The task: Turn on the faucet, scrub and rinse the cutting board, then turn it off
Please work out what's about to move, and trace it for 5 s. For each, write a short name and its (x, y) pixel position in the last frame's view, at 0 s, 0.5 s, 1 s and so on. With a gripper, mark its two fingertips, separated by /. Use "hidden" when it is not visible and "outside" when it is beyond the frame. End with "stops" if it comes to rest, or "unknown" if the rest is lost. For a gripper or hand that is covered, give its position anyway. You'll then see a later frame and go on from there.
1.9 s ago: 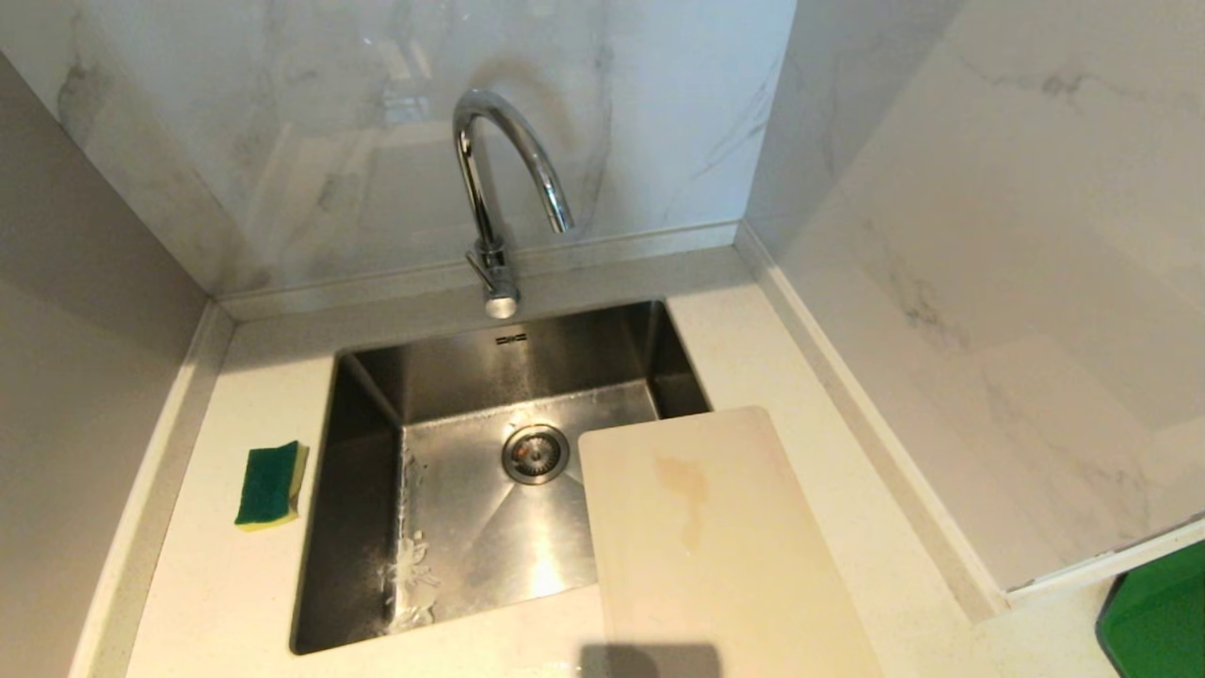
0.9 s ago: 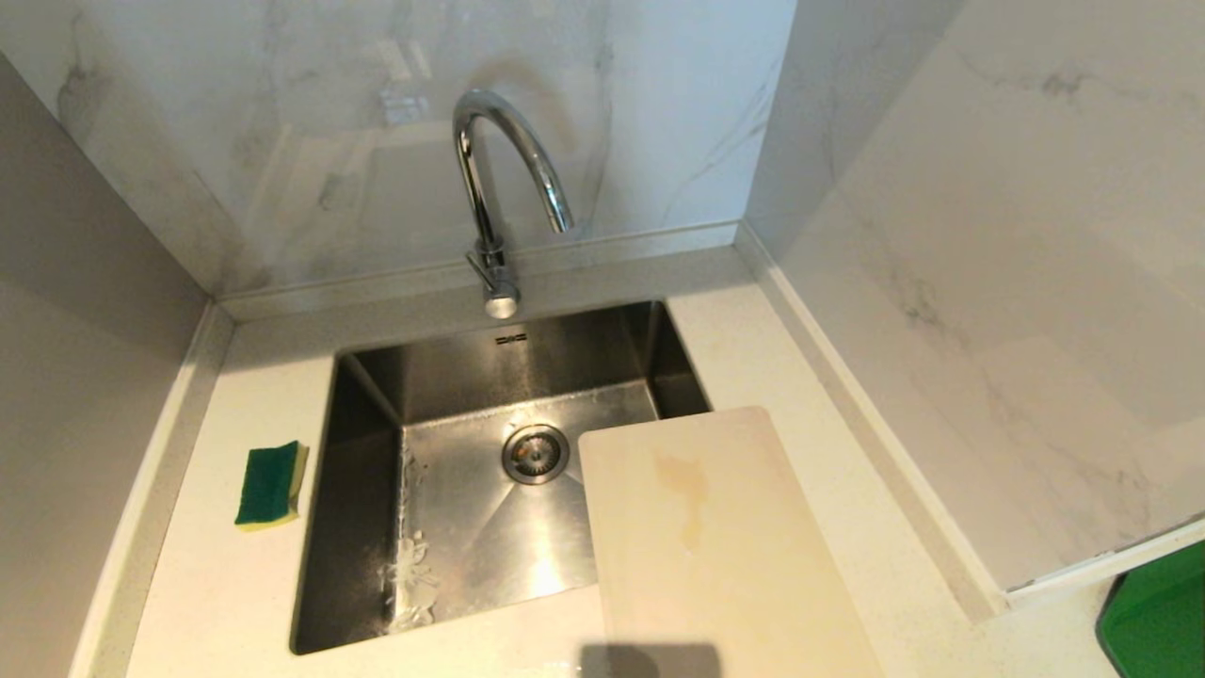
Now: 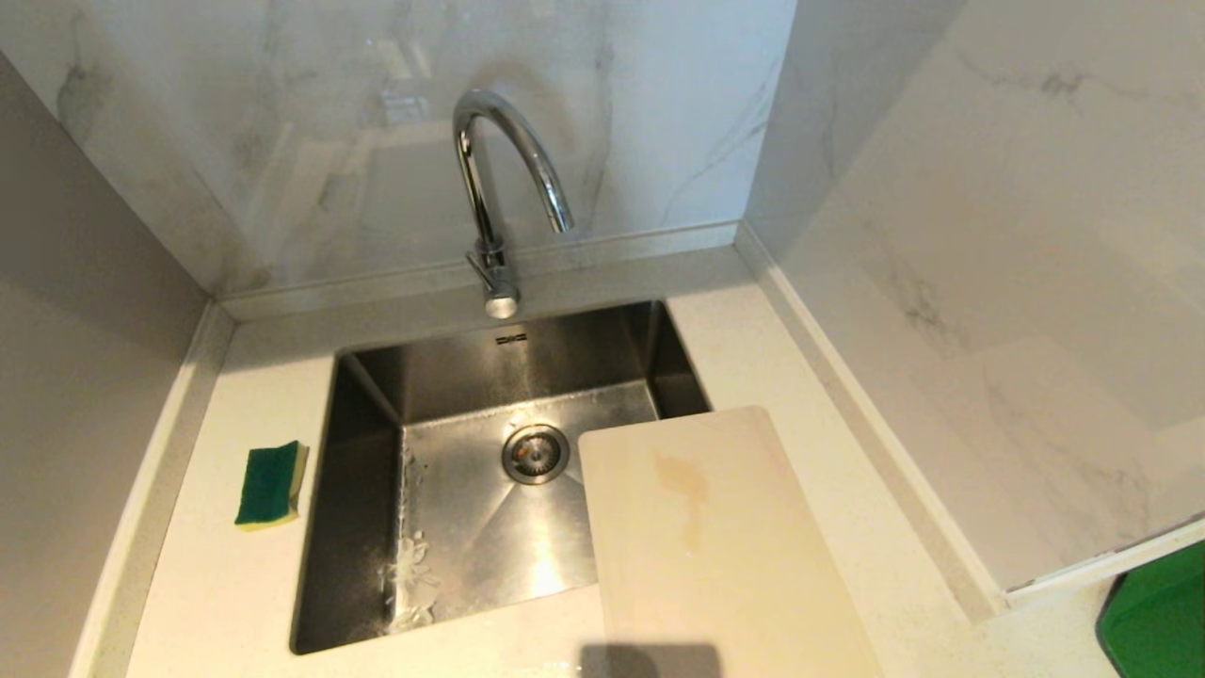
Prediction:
robot's left gripper: outside (33, 423)/(35, 424) (297, 288)/(299, 288) (398, 260)/(400, 260) (452, 254)/(453, 254) (464, 259)/(465, 259) (456, 237)/(458, 237) (463, 232)/(465, 232) (475, 243)/(476, 243) (480, 265)/(481, 265) (453, 220)/(454, 219)

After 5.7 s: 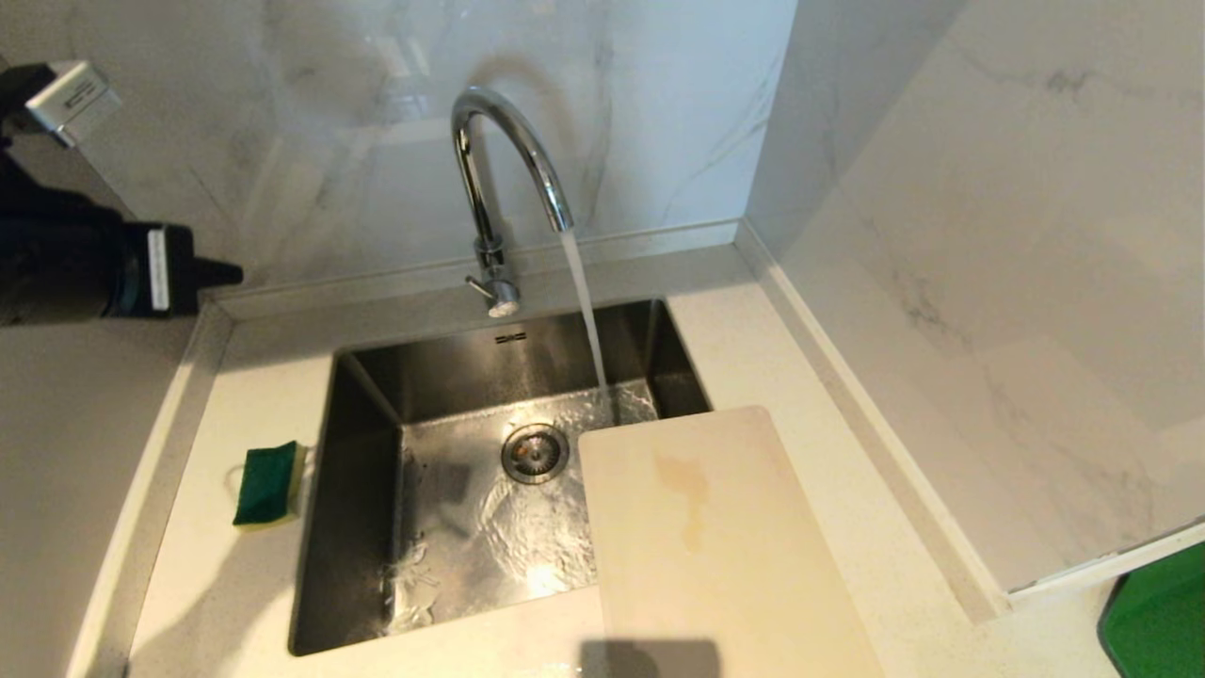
green and yellow sponge: (271, 484) (271, 484) (271, 484) (271, 484) (271, 484) (271, 484) (271, 484) (265, 478) (247, 460) (229, 442) (124, 339)
robot's left gripper: (247, 279)/(249, 279) (166, 484)/(168, 485) (185, 517)/(187, 518) (198, 524)/(227, 522) (209, 530)/(277, 522) (214, 525)/(294, 513) (225, 518)/(307, 505) (245, 522)/(305, 511) (272, 513)/(274, 512) (246, 485)/(249, 485) (152, 396)/(155, 396)

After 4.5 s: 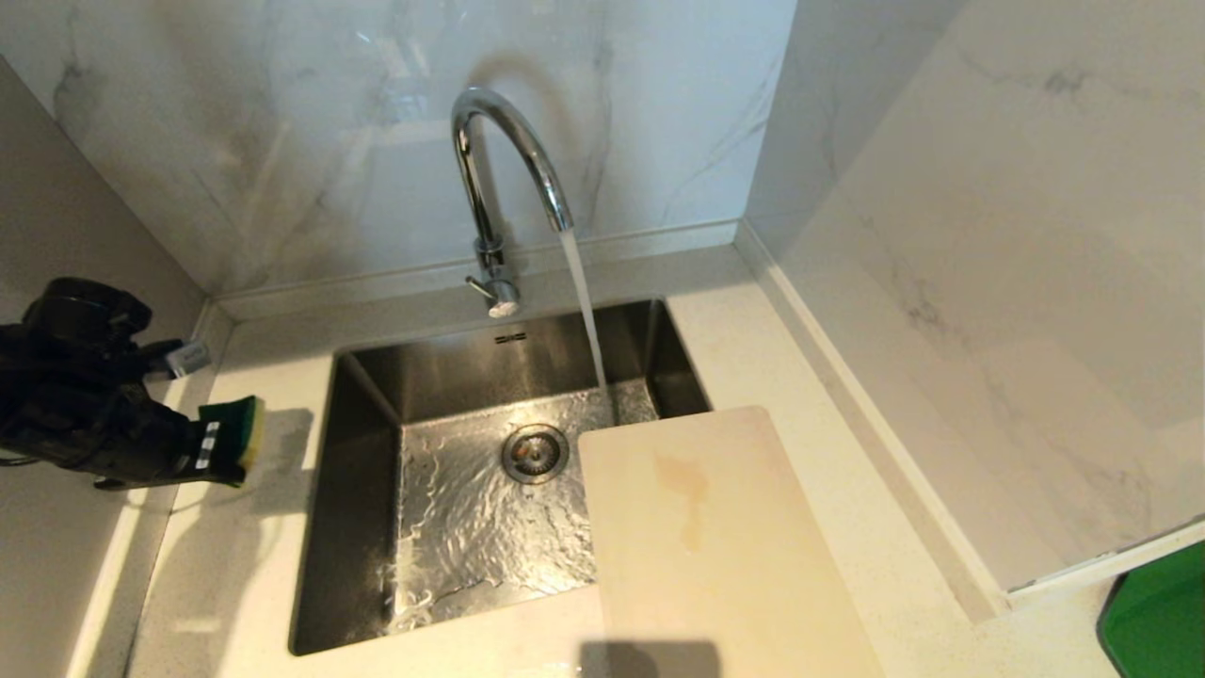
green and yellow sponge: (228, 441) (116, 339) (7, 372) hidden hidden hidden hidden hidden hidden hidden hidden
beige cutting board: (717, 573) (717, 573) (717, 573) (717, 573) (717, 573) (717, 573) (717, 573) (717, 573) (718, 566) (718, 538) (714, 493)
chrome faucet handle: (486, 290) (486, 290) (486, 290) (486, 290) (486, 290) (486, 290) (486, 290) (486, 290) (488, 286) (493, 270) (502, 242)
robot's left gripper: (242, 480)/(244, 480) (145, 391)/(148, 391) (24, 434)/(27, 435) outside/(2, 626) outside outside outside stops

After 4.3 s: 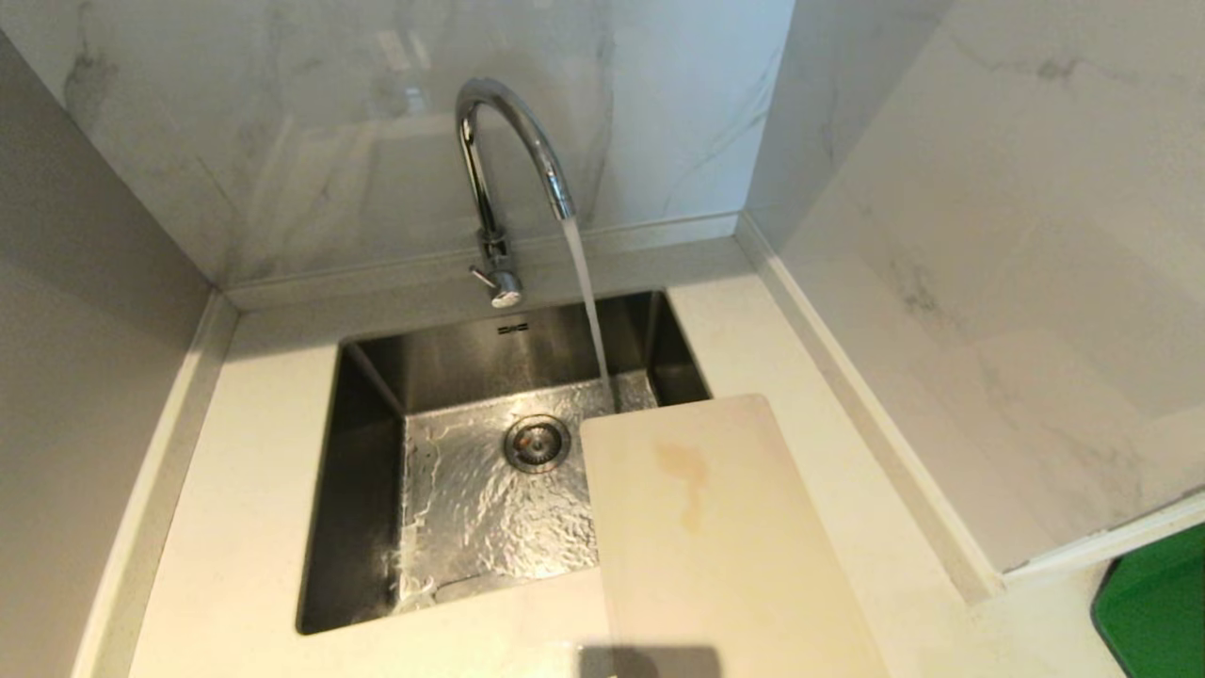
beige cutting board: (719, 559) (716, 514) (712, 469) (710, 439) stops
chrome faucet handle: (489, 283) (498, 255) (506, 227) (512, 209) stops
robot's right gripper: outside outside outside outside outside (951, 522)/(1002, 600) (799, 500)/(854, 596) (767, 517)/(826, 614) (759, 533)/(819, 628) stops

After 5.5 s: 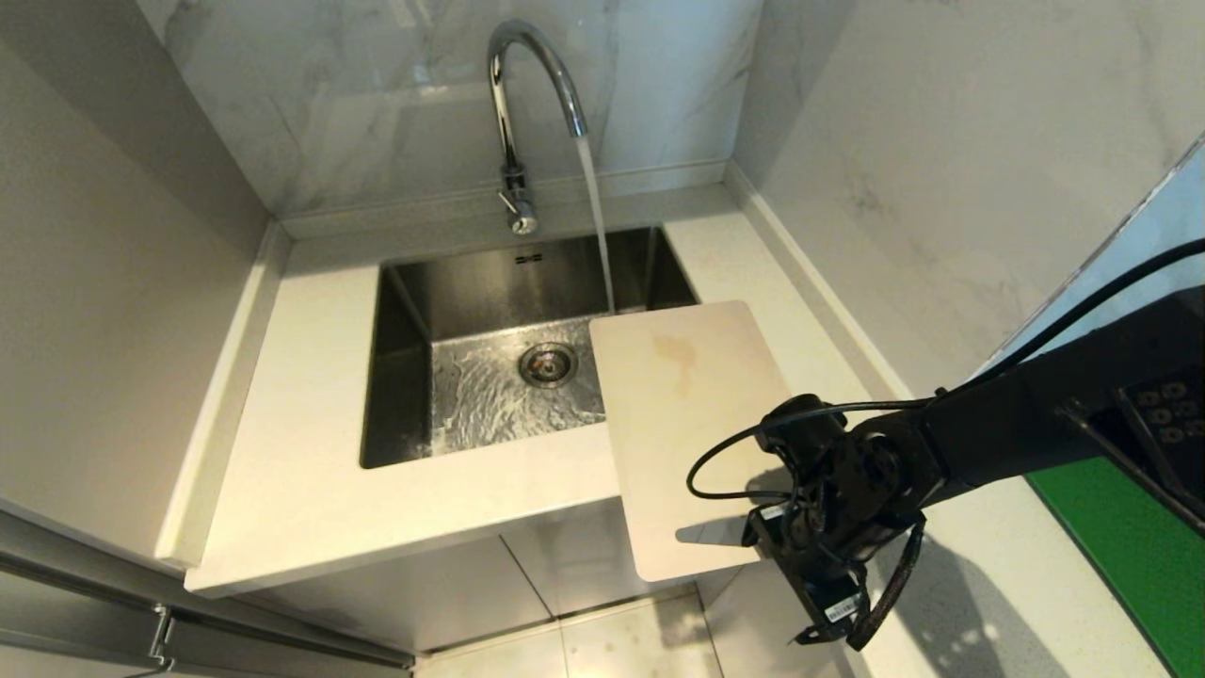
beige cutting board: (710, 439) (712, 448) (719, 454) (760, 441) (805, 421) (846, 355) (861, 298) (840, 333) (821, 354) (816, 338) (815, 329)
chrome faucet handle: (512, 209) (512, 209) (512, 209) (512, 209) (512, 209) (512, 209) (512, 209) (512, 209) (512, 209) (509, 220) (500, 255)
robot's right gripper: (749, 542)/(805, 630) (749, 555)/(787, 610) (760, 563)/(771, 579) (799, 512)/(811, 529) (873, 453)/(884, 467) (922, 340)/(930, 354) (959, 284)/(968, 296) (922, 271)/(933, 278) (893, 252)/(904, 259) (891, 248)/(902, 256) (897, 238)/(908, 245)

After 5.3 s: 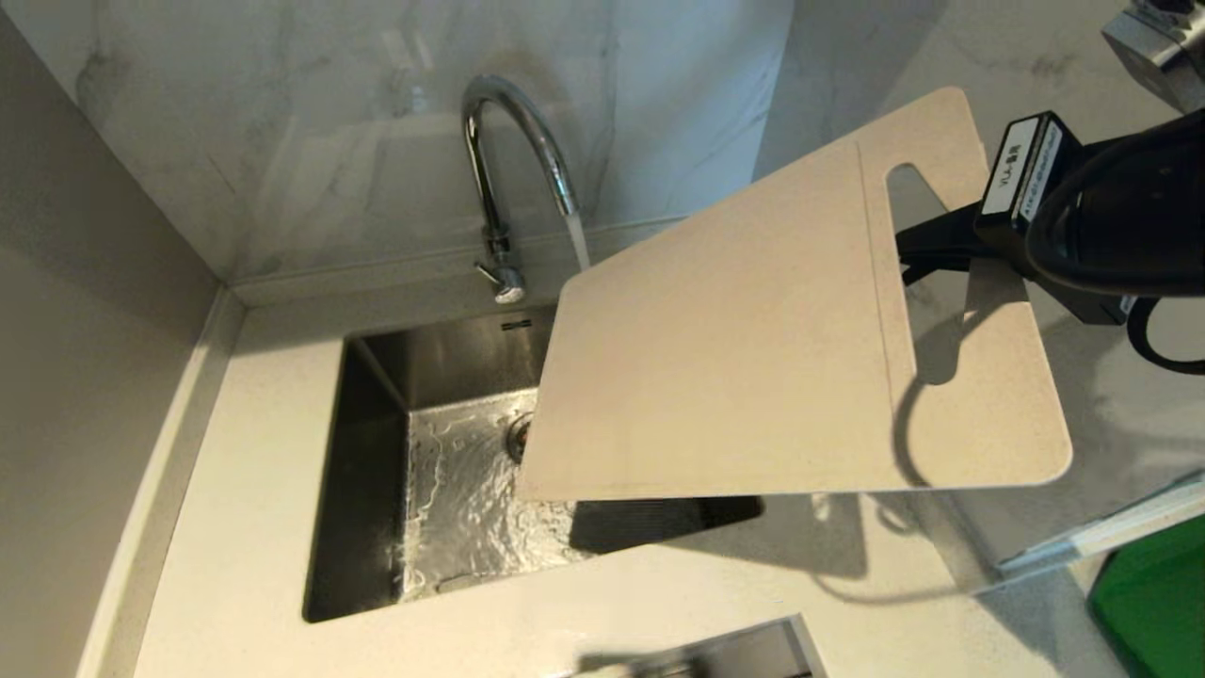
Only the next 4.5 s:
beige cutting board: (811, 328) (800, 324) (752, 342) (688, 359) (674, 374) (700, 378) (811, 376) (900, 408) (923, 463) (919, 502)
chrome faucet handle: (493, 279) (485, 302) stops
robot's right gripper: (896, 238)/(907, 245) (891, 236)/(901, 244) (841, 247)/(850, 254) (764, 300)/(772, 307) (730, 331)/(738, 336) (776, 308)/(784, 314) (921, 250)/(931, 261) (1107, 267)/(1116, 280) (1109, 297)/(1119, 310) (1090, 340)/(1101, 351)

